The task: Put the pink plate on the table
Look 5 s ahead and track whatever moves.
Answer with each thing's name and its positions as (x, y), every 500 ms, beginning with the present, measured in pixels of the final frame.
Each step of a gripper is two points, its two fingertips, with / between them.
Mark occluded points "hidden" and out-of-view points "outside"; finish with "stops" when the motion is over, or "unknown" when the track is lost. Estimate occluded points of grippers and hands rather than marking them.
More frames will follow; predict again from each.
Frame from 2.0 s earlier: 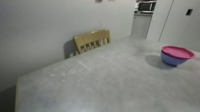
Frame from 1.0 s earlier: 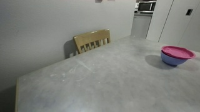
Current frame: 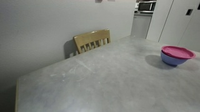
gripper: outside (197, 21)/(193, 26) (196, 23)/(192, 28) (198, 25)/(196, 33) (190, 34)/(193, 40) (185, 43)/(186, 49) (183, 45)/(181, 50) (184, 46)/(175, 50) (183, 47)/(173, 51) (178, 51)/(172, 56) (176, 54)/(172, 57)

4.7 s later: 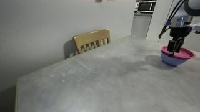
pink plate: (178, 53) (178, 53) (178, 53) (177, 51) (170, 49) (161, 46) (152, 45) (147, 55) (142, 65) (138, 73) (136, 74)
gripper: (177, 52)/(172, 57) (175, 55)/(172, 57) (173, 55)/(173, 56) (173, 53)/(173, 54) (169, 48)/(169, 49) (160, 46)/(159, 47) (150, 48)/(150, 49) (146, 56)/(145, 57) (134, 67)/(133, 68) (127, 75)/(126, 76) (126, 74)/(122, 76)

